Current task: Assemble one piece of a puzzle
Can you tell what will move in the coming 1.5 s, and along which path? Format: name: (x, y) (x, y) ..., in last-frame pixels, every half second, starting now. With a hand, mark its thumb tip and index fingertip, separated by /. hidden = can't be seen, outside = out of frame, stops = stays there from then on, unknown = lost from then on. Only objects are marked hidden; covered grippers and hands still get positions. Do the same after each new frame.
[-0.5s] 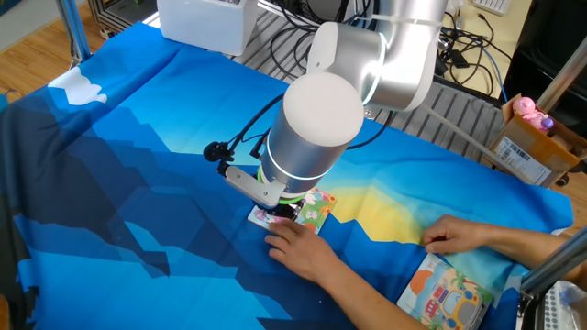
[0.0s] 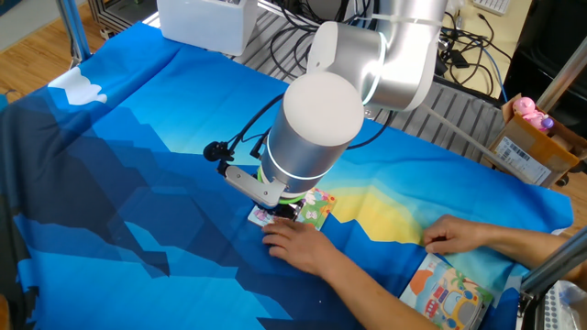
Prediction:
human hand on the left: (302, 225)/(274, 220) (300, 225)/(271, 226) (453, 274)/(437, 269) (440, 298)/(426, 291)

